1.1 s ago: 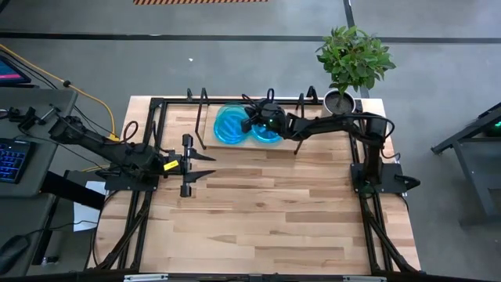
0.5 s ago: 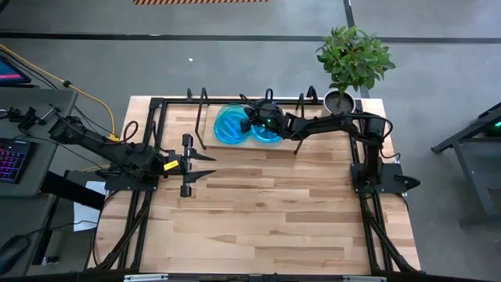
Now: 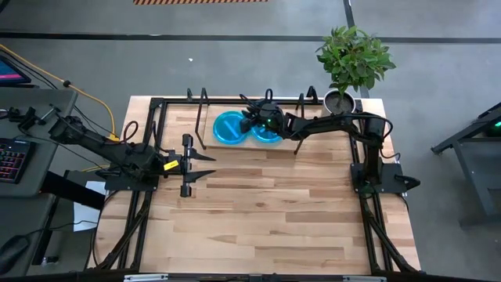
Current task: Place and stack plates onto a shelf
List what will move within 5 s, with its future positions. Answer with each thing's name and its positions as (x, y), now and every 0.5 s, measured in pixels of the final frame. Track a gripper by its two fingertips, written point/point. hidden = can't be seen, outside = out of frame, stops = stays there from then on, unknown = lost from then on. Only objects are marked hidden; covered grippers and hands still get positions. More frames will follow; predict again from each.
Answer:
robot's left gripper: (216, 160)/(216, 170) (217, 159)/(217, 168) (217, 158)/(218, 167) (228, 148)/(229, 156) (220, 140)/(222, 148) (207, 147)/(208, 154) (205, 154)/(205, 158) (205, 154)/(205, 155) (205, 156)/(205, 156) (202, 147)/(202, 147) (198, 144)/(198, 144)
robot's right gripper: (243, 111)/(247, 109) (244, 120)/(249, 113) (258, 151)/(261, 142) (262, 150)/(264, 140) (262, 152)/(264, 143) (265, 156)/(266, 146) (293, 168)/(293, 158) (305, 150)/(306, 149) (305, 160)/(305, 159) (305, 158)/(305, 158) (312, 155)/(312, 155)

